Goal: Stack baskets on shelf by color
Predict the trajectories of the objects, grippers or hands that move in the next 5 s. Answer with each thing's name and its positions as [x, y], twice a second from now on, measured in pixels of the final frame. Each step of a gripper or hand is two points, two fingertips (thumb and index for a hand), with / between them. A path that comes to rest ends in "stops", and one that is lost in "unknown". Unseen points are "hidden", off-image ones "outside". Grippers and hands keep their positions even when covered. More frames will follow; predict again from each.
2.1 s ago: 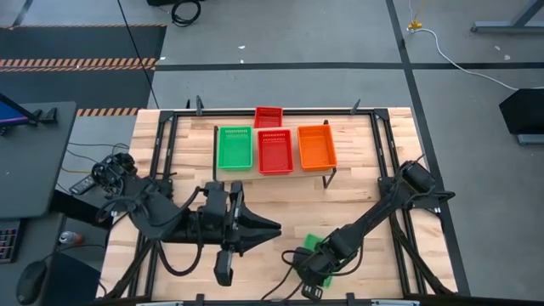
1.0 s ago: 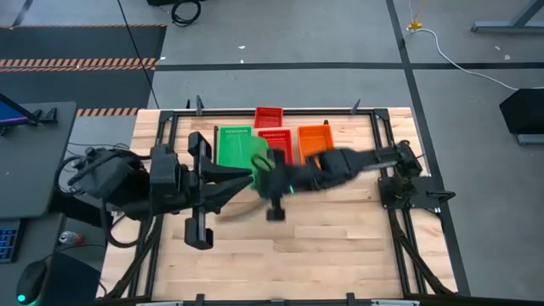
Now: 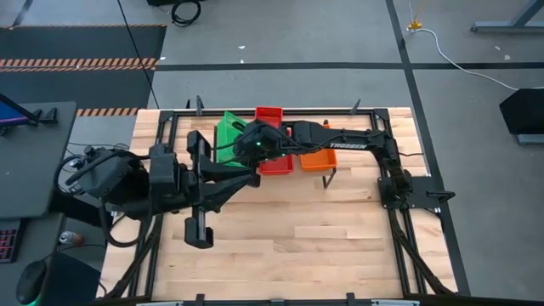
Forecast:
green plastic basket: [235, 139] [233, 144] [232, 148] [231, 146] [231, 145] [232, 144] [236, 144] [235, 148] stops
robot's left gripper: [252, 169]/[253, 176] [252, 161]/[253, 167] [253, 160]/[254, 165] [252, 156]/[253, 161] [253, 154]/[254, 160] [253, 154]/[254, 159] [253, 154]/[254, 159] [253, 155]/[254, 160] [249, 149]/[251, 154] [215, 96]/[218, 98] [243, 90]/[246, 92]
robot's right gripper: [233, 160]/[233, 160] [238, 161]/[239, 158] [238, 158]/[239, 151] [237, 156]/[237, 155] [237, 156]/[237, 155] [236, 155]/[236, 154] [244, 161]/[244, 159] [237, 170]/[236, 168] [234, 174]/[234, 168] [253, 149]/[256, 139] [290, 133]/[295, 124]

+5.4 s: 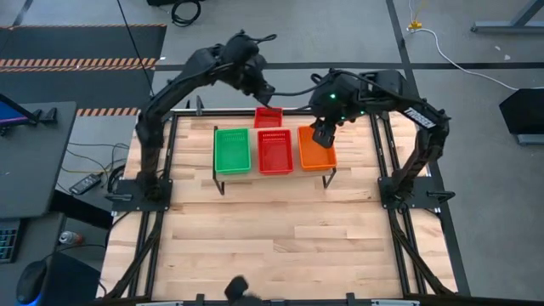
red plastic basket: [269, 123] [269, 123] [269, 123] [269, 123] [269, 123] [269, 123] [269, 123] [269, 121] [271, 110] [272, 97] [271, 93]
human hand on the right: outside outside [218, 281]/[252, 292] [223, 277]/[253, 292] [228, 275]/[252, 291] [225, 276]/[249, 290] [219, 270]/[242, 289] [221, 268]/[242, 290] [215, 273]/[241, 293] [212, 275]/[240, 295] outside
robot's left gripper: [268, 92]/[270, 93] [259, 90]/[261, 92] [258, 94]/[262, 99] [263, 107]/[267, 113] [263, 112]/[266, 118] [265, 112]/[265, 112] [263, 100]/[264, 102] [260, 108]/[263, 116] [263, 106]/[264, 108] [261, 82]/[262, 84] [256, 79]/[257, 79]
robot's right gripper: [311, 127]/[315, 117] [309, 139]/[315, 133] [306, 161]/[313, 155] [320, 156]/[327, 150] [338, 139]/[346, 135] [335, 144]/[342, 140] [336, 143]/[342, 138] [335, 146]/[342, 142] [335, 146]/[342, 141] [336, 142]/[342, 137] [336, 142]/[342, 136]

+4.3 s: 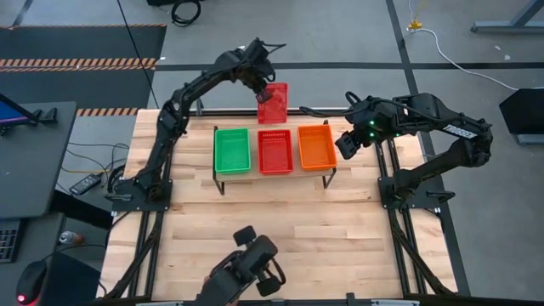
red plastic basket: [272, 103] [271, 89] [270, 99] [275, 130] [274, 143] [271, 144] [272, 149] stops
robot's left gripper: [264, 88]/[265, 89] [258, 75]/[259, 76] [254, 84]/[254, 84] [257, 126]/[258, 126] [261, 126]/[261, 127] [260, 123]/[260, 125] [261, 125]/[261, 128] [259, 110]/[262, 119] [254, 101]/[256, 105] [237, 123]/[237, 123] [216, 138]/[216, 138]
robot's right gripper: [335, 144]/[342, 139] [336, 142]/[342, 136] [336, 142]/[342, 135] [338, 142]/[343, 135] [337, 148]/[342, 140] [337, 148]/[342, 141] [337, 148]/[341, 141] [337, 147]/[342, 139] [339, 134]/[342, 129] [350, 144]/[350, 144] [349, 127]/[349, 127]

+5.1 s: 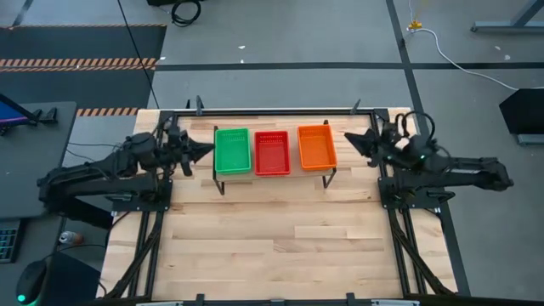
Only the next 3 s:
robot's left gripper: [216, 144]/[216, 144] [218, 157]/[218, 157] [220, 163]/[219, 164] stops
robot's right gripper: [345, 132]/[345, 132] [338, 151]/[338, 151] [337, 157]/[337, 156] stops

